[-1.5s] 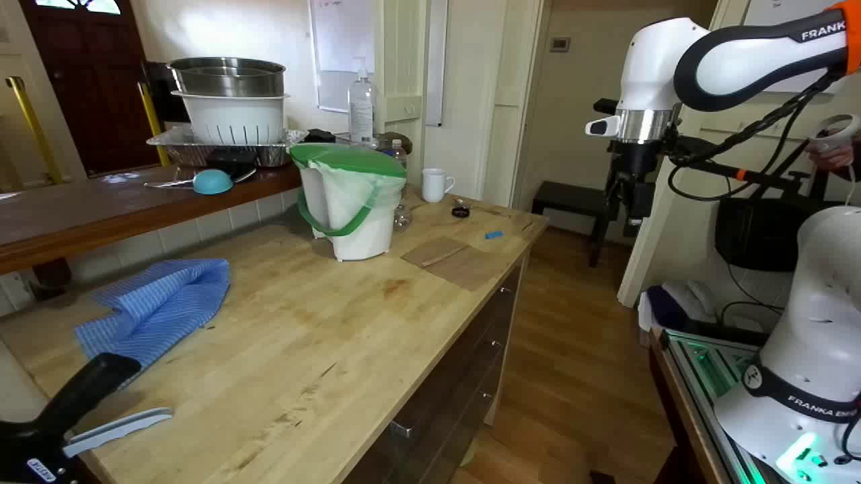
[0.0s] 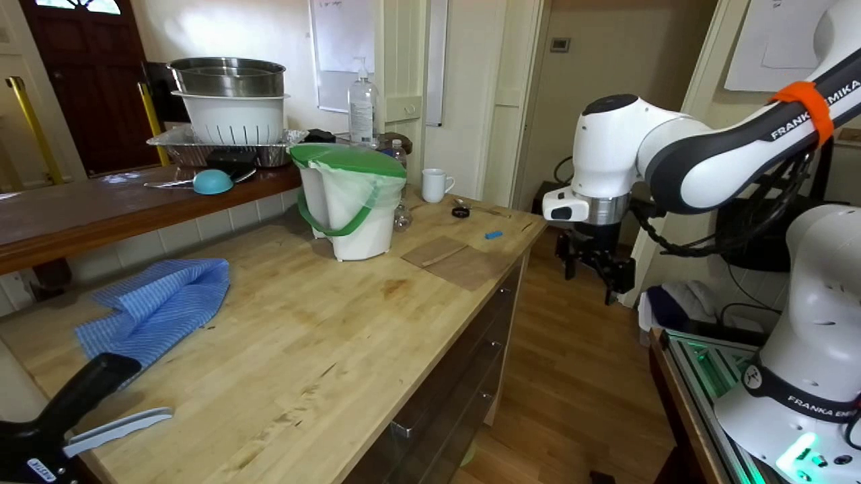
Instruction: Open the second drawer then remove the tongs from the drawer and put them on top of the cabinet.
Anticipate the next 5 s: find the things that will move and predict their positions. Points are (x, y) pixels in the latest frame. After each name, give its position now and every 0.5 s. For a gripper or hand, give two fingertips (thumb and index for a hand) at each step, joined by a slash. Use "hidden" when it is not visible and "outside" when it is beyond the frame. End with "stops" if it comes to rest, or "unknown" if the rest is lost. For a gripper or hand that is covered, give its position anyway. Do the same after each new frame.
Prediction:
gripper: (570, 279)/(608, 301) (560, 328)/(607, 351) (560, 333)/(607, 356) (532, 359)/(578, 387) (536, 391)/(581, 420) (537, 414)/(579, 441) (533, 421)/(574, 446) (499, 422)/(537, 439) (504, 439)/(542, 456) (482, 443)/(518, 459) (461, 449)/(492, 469)

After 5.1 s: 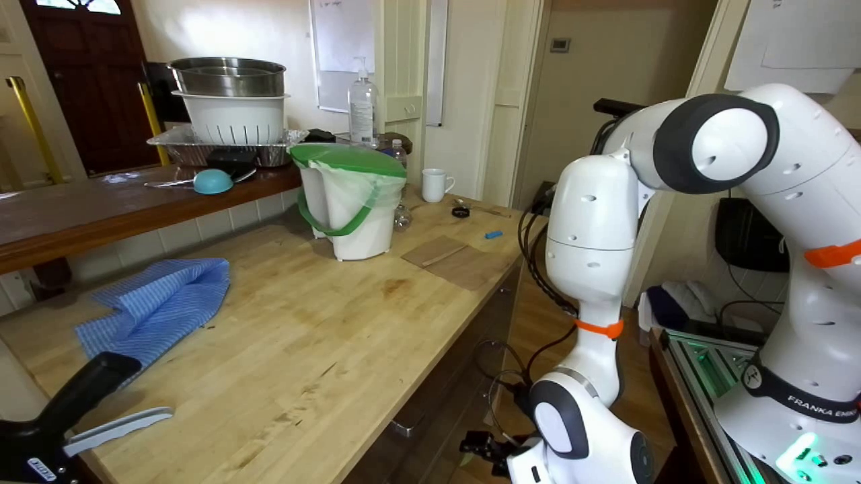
dark brown drawer: (444, 422) (444, 422) (444, 422) (444, 422) (444, 422) (444, 422) (456, 419) (475, 413) (497, 412) (508, 414) (511, 414)
human hand: outside outside outside outside outside outside outside outside (852, 40)/(841, 52) outside (800, 124)/(784, 130)
gripper: (461, 448)/(491, 469) (454, 433)/(480, 459) (451, 427)/(476, 455) (455, 420)/(478, 449) (453, 421)/(476, 449) (451, 425)/(478, 450) (463, 439)/(494, 463) (520, 476)/outside outside (543, 374)/(568, 414) (508, 334)/(526, 373)

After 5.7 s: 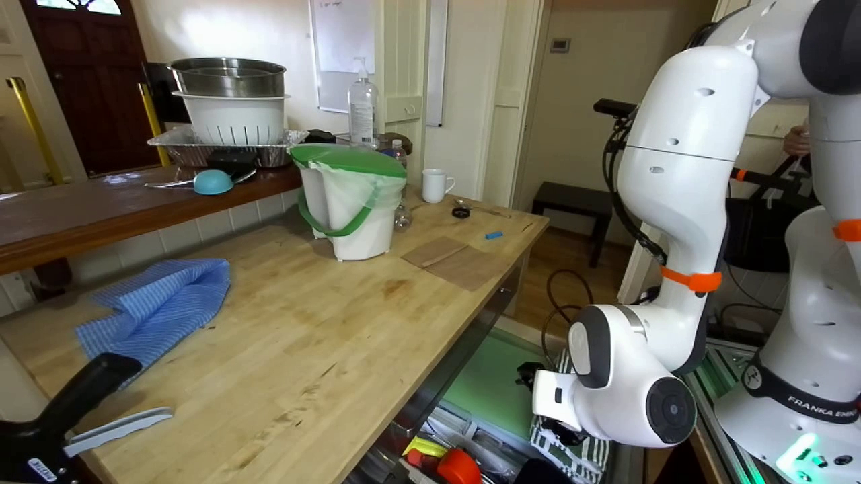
gripper: (518, 382)/(542, 421) (524, 394)/(542, 440) (525, 425)/(532, 475) (522, 427)/(527, 478) (513, 449)/outside (505, 462)/outside (496, 464)/outside outside outside outside outside

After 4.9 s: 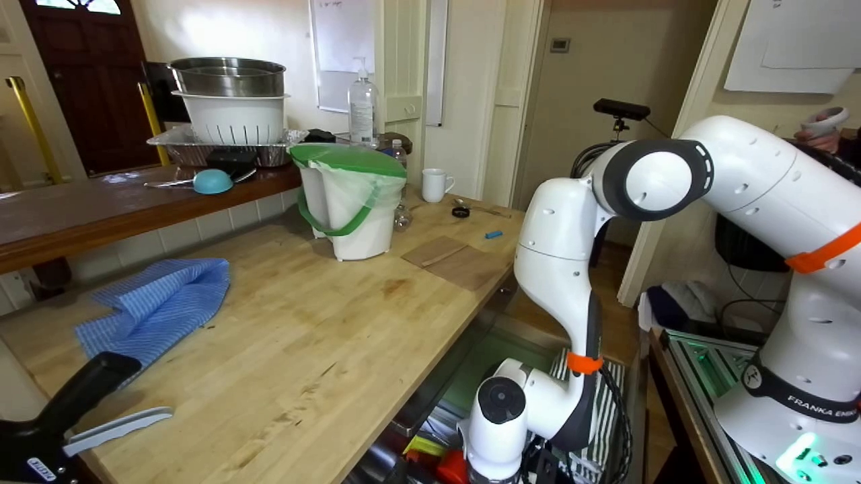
gripper: outside outside outside outside outside outside outside outside outside outside (482, 468)/outside

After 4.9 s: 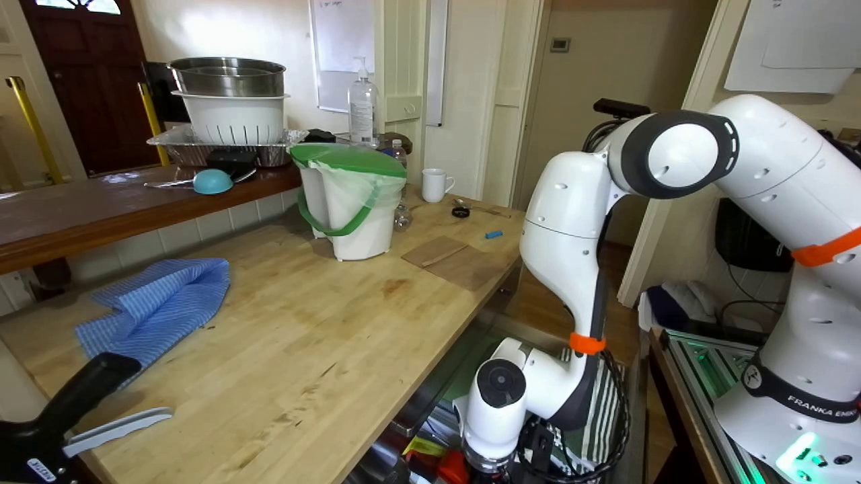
gripper: (483, 468)/outside outside (486, 483)/outside (489, 473)/outside outside outside outside outside outside outside (485, 435)/(485, 438)

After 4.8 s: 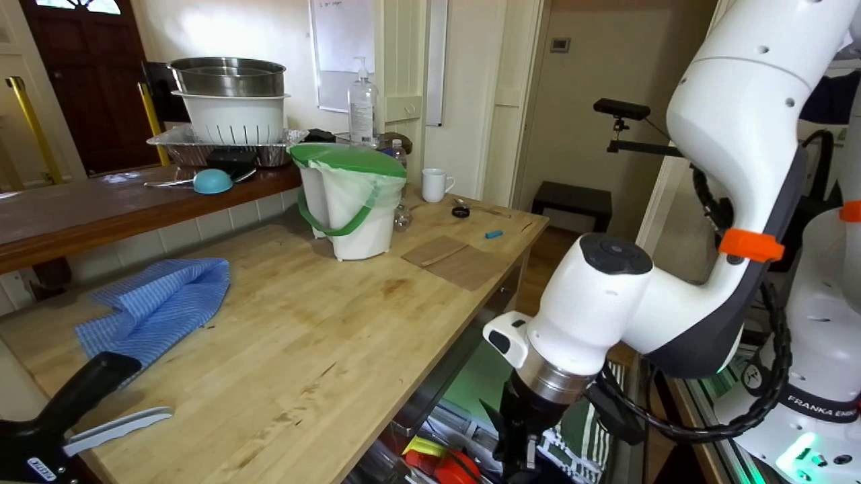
black and silver tongs: (495, 473) (485, 461) (484, 458) (462, 434) (435, 391) (424, 350) (406, 333) (382, 271) (366, 235) (360, 234) (357, 262)
human hand: outside outside outside (744, 71)/(736, 79) (731, 71)/(716, 80) (798, 128)/(785, 136) (770, 123)/(755, 132) (749, 132)/(734, 142) (735, 151)/(722, 159) (726, 172)/(715, 181) (722, 190)/(712, 200)
gripper: (499, 458)/(499, 462) (483, 429)/(483, 433) (488, 443)/(488, 446) (457, 403)/(456, 405) (424, 356)/(423, 358) (407, 306)/(406, 307) (396, 289)/(394, 289) (376, 210)/(374, 208) (390, 201)/(388, 198) (380, 195)/(378, 192) (377, 230)/(376, 228)

